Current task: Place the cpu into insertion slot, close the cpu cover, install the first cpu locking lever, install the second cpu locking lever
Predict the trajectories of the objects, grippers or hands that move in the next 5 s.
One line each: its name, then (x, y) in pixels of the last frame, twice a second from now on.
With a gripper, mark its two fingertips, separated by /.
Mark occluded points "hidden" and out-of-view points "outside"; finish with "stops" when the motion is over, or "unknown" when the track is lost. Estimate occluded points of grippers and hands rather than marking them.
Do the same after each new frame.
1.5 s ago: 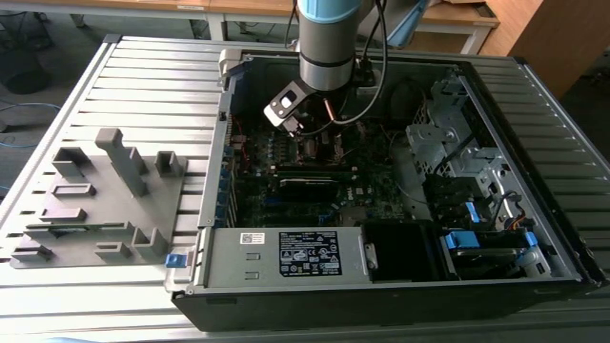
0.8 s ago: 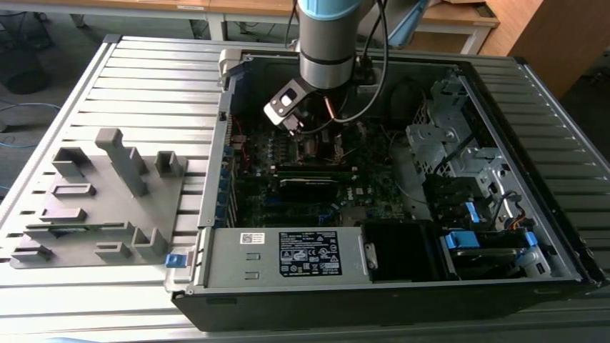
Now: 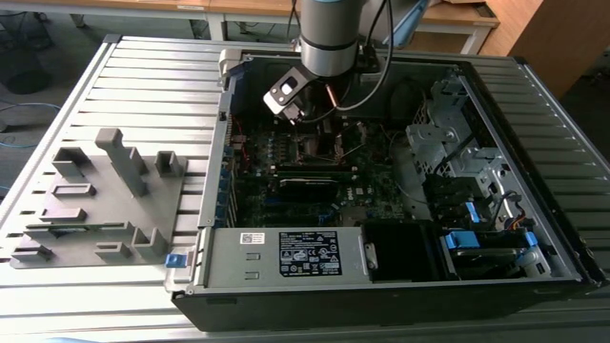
gripper: (325, 152)/(322, 130) (325, 151)/(323, 128) (325, 151)/(323, 128) (325, 147)/(323, 133) (324, 143)/(324, 138) (324, 140)/(324, 140) stops

